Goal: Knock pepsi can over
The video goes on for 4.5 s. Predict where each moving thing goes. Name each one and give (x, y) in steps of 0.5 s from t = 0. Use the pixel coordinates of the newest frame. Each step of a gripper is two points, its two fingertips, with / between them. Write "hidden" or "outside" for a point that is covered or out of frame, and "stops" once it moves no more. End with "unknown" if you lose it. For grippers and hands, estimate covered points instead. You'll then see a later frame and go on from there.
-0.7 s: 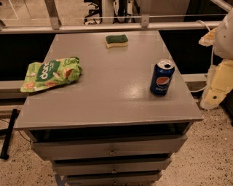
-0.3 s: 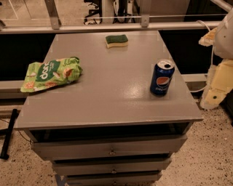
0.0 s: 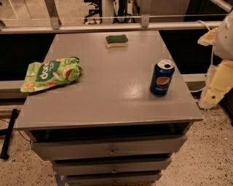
blue Pepsi can: (162, 77) (162, 77) (162, 77) (162, 77) (162, 77) (161, 77) (157, 73) (151, 69) (146, 66) (143, 65)
robot gripper: (203, 106)/(198, 42) (198, 103)/(196, 47) (188, 96)/(190, 50) (176, 90)/(181, 52) (168, 91)/(172, 54) (159, 91)/(163, 55) (152, 83)/(156, 48) (147, 74)/(152, 40) (147, 68)/(151, 35) (151, 66)/(154, 33)

